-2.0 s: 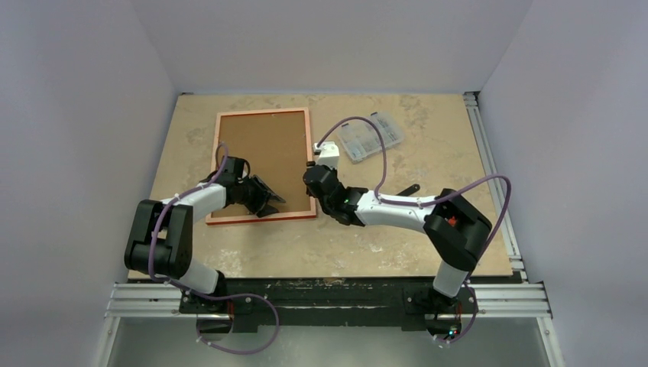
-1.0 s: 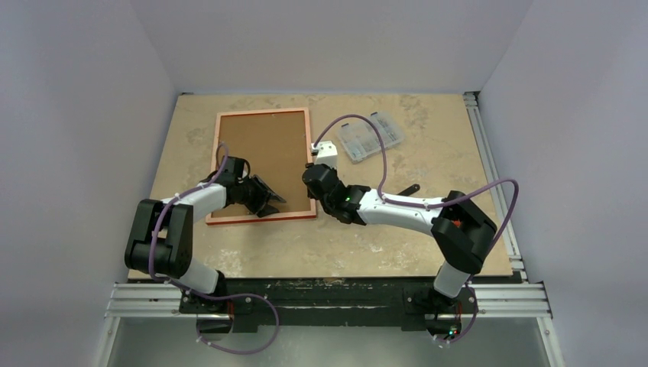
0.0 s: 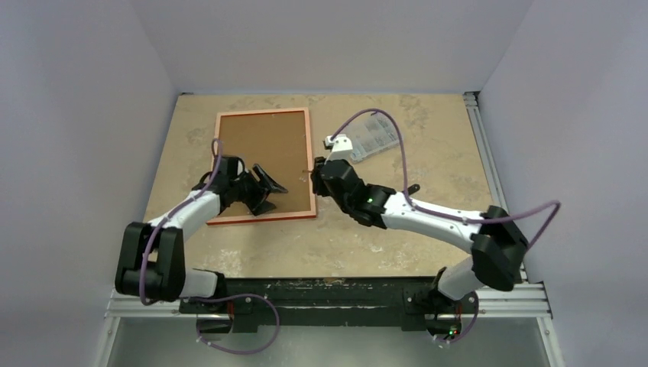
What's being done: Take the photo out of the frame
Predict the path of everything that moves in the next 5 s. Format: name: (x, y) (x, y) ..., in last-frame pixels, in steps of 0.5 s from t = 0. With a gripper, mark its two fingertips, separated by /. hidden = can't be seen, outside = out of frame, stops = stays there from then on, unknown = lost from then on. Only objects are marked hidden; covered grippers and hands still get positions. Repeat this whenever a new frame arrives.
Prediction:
yellow and black screwdriver: (322, 174) (333, 184) (335, 191) (332, 204) (329, 211) (327, 216) (325, 219) (336, 225) (357, 223) (334, 191) (308, 162)
robot's left gripper: (276, 205)/(287, 191) (310, 201)/(319, 179) (318, 199)/(324, 177) (320, 185)/(320, 184) (319, 193)/(319, 192) (320, 194)/(320, 193) (319, 197)/(320, 196) (284, 207)/(300, 192) (278, 208)/(302, 212) (273, 209)/(290, 203) (274, 214)/(283, 205)
robot's right gripper: (315, 174)/(323, 173) (335, 189)/(342, 188) (332, 194)/(337, 192) (325, 209)/(345, 203) (317, 216)/(330, 212) (313, 215)/(322, 212) (313, 223)/(318, 220) (324, 228)/(328, 227) (353, 225)/(358, 224) (339, 205)/(344, 205) (301, 164)/(306, 165)

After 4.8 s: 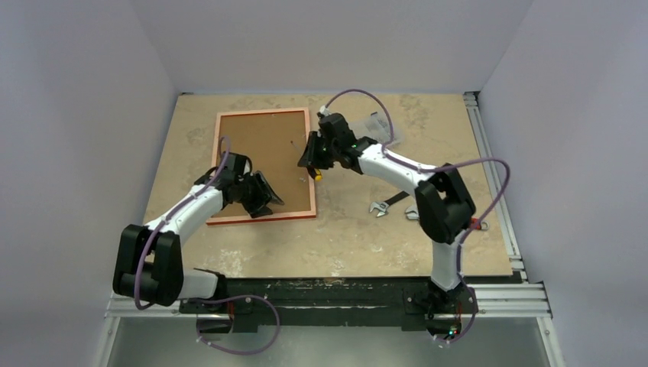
yellow and black screwdriver: (308, 163) (309, 161) (307, 157) (309, 154) (314, 150) (319, 146) (349, 181) (386, 200) (401, 209) (405, 215) (404, 216)
robot's left gripper: (273, 211)/(282, 203) (276, 216)/(284, 208) (276, 216)/(284, 208) (276, 216)/(284, 208) (275, 217)/(283, 208) (273, 214)/(283, 204) (283, 203)/(299, 194) (303, 198)/(321, 193) (303, 167)/(322, 166) (304, 173)/(315, 174) (310, 174)/(315, 175)
robot's right gripper: (302, 164)/(306, 165) (303, 160)/(308, 161) (304, 158)/(309, 159) (305, 158)/(311, 159) (305, 156)/(310, 156) (311, 153)/(315, 152) (348, 167)/(353, 167) (377, 200)/(382, 200) (397, 214)/(402, 215) stops

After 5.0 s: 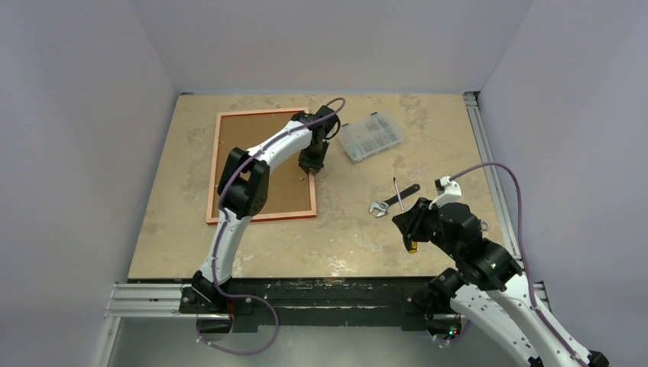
wooden picture frame: (262, 164) (268, 170) (259, 173) (259, 173) (259, 173) (259, 173) (249, 193) (242, 201) stops
yellow and black screwdriver: (404, 216) (404, 215) (402, 216) (402, 217) (402, 217) (401, 217) (400, 217) (392, 219) stops
robot's left gripper: (310, 174)/(315, 175) (297, 203)/(300, 207) (272, 202)/(283, 212) (315, 171)/(330, 174) (327, 162)/(344, 166) (329, 166)/(343, 170) (322, 190)/(325, 191) (306, 220)/(311, 222) (289, 215)/(307, 210) (262, 243)/(272, 219) (268, 249)/(272, 231)
robot's right gripper: (396, 217)/(401, 218) (395, 216)/(400, 217) (393, 217)/(398, 218) (393, 218)/(399, 218) (393, 219)/(399, 219) (393, 219)/(398, 219) (392, 218)/(397, 219) (385, 222)/(390, 222) stops

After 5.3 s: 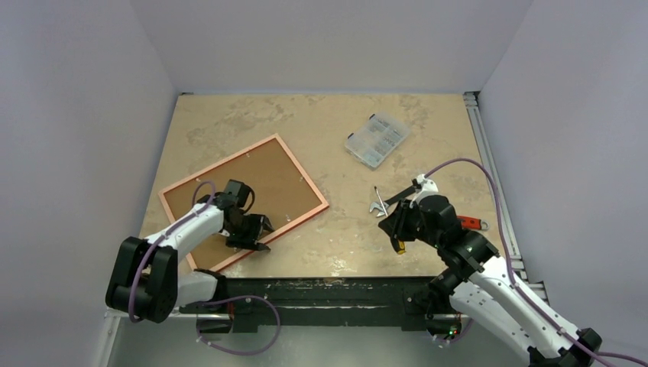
wooden picture frame: (242, 202) (250, 191) (257, 191) (261, 191) stops
yellow and black screwdriver: (389, 221) (382, 221) (357, 224) (338, 224) (330, 220) (328, 219) (327, 218) (324, 217) (324, 214) (329, 211) (333, 214)
robot's left gripper: (268, 248)/(272, 233) (259, 241)/(265, 230) (258, 243)/(264, 233) (255, 242)/(267, 228) (258, 242)/(266, 232) stops
robot's right gripper: (381, 223)/(386, 223) (375, 224)/(380, 225) (343, 238)/(348, 238) (329, 226)/(335, 227) (323, 224)/(328, 225) (323, 225)/(329, 227) (322, 224)/(327, 225) (324, 218)/(329, 219) (318, 219)/(323, 219) (324, 215)/(330, 215) (329, 219)/(334, 220)

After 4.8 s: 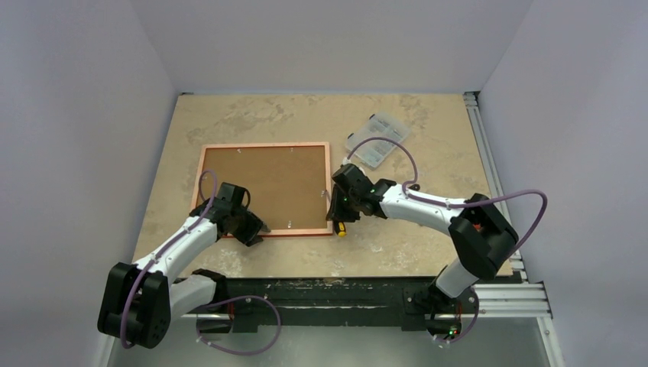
wooden picture frame: (263, 190) (263, 190) (263, 190) (263, 190) (263, 190) (263, 190) (270, 187) (283, 182) (284, 181) (280, 183) (276, 185)
yellow and black screwdriver: (334, 213) (332, 215) (328, 217) (335, 214) (352, 217) (365, 224) (367, 229) (365, 233) (355, 233) (346, 226) (339, 221)
robot's left gripper: (262, 239)/(267, 231) (262, 239)/(267, 231) (262, 239)/(267, 231) (260, 237)/(265, 233) (249, 247)/(264, 231) (259, 246)/(268, 230) (252, 228)/(254, 226) (236, 201)/(239, 200) (216, 201)/(234, 193) (226, 234)/(242, 221) (233, 241)/(242, 234)
robot's right gripper: (329, 218)/(335, 219) (327, 220)/(333, 221) (322, 223)/(328, 224) (325, 212)/(330, 212) (347, 225)/(352, 224) (356, 229)/(360, 229) (361, 233)/(366, 233) (359, 237)/(364, 237) (346, 241)/(351, 241) (335, 229)/(340, 231) (332, 226)/(336, 228)

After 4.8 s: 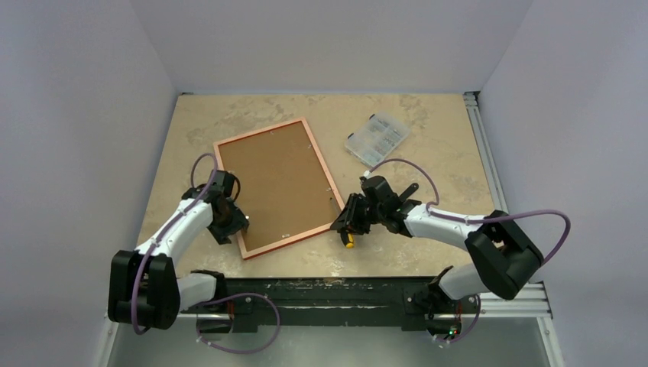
yellow and black screwdriver: (339, 222) (337, 218) (335, 213) (335, 210) (349, 194) (376, 213) (383, 218) (371, 223) (339, 202) (314, 179) (314, 171)
robot's left gripper: (231, 241)/(244, 231) (236, 237)/(241, 234) (236, 237)/(241, 234) (237, 237)/(241, 234) (233, 234)/(239, 231) (230, 225)/(250, 211) (295, 243)/(314, 239) (283, 250)/(299, 240) (262, 247)/(278, 235) (260, 224)/(277, 216) (260, 227)/(276, 219)
robot's right gripper: (332, 227)/(337, 229) (331, 223)/(335, 225) (327, 216)/(331, 218) (327, 216)/(332, 217) (334, 197)/(338, 197) (369, 218)/(374, 218) (376, 222)/(381, 223) (365, 228)/(369, 228) (333, 210)/(338, 211) (309, 183)/(313, 184) (310, 174)/(314, 175)

